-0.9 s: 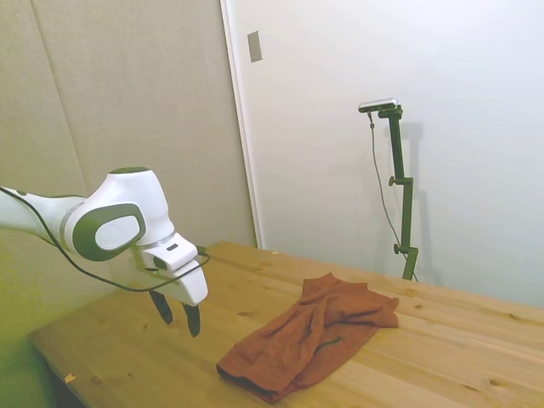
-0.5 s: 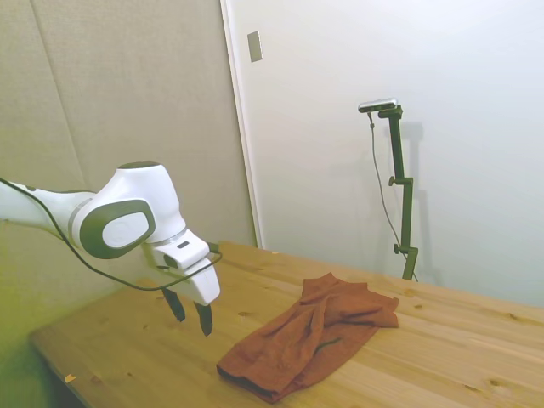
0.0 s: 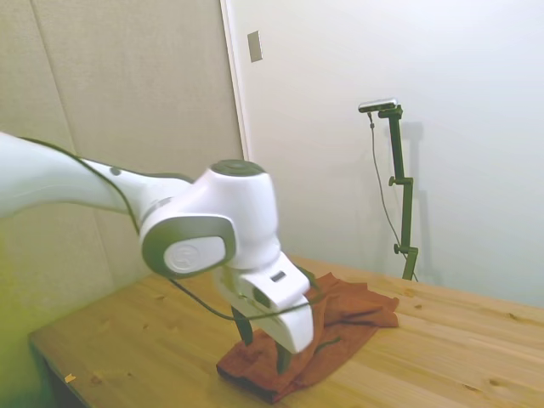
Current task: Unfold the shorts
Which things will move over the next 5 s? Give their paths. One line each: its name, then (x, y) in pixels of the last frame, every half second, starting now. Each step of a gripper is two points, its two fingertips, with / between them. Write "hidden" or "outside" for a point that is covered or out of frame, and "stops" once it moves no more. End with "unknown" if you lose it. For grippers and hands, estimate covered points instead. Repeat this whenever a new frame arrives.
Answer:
rust-brown shorts: (308, 336) (308, 336) (307, 336) (306, 336) (305, 336) (305, 336) (305, 336) (301, 335) (296, 334) (291, 333) (289, 333)
gripper: (282, 370)/(252, 343) (311, 397)/(281, 361) (294, 385)/(264, 352) (282, 381)/(263, 360) (276, 374)/(272, 368) (275, 372)/(275, 372) (274, 356)/(274, 356) (253, 319)/(253, 319) (233, 305)/(233, 305) (211, 300)/(211, 300) (204, 307)/(201, 306)

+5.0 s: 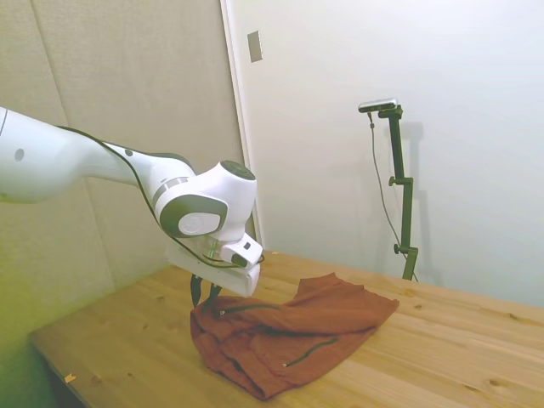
gripper: (204, 307)/(201, 306) (220, 295)/(205, 288) (318, 290)/(296, 276) (355, 315)/(341, 299) (364, 329)/(351, 313) (362, 331)/(351, 318) (358, 328)/(352, 322) (353, 311)/(352, 311) (322, 268)/(322, 268) (295, 252)/(295, 252) (279, 256)/(279, 256)

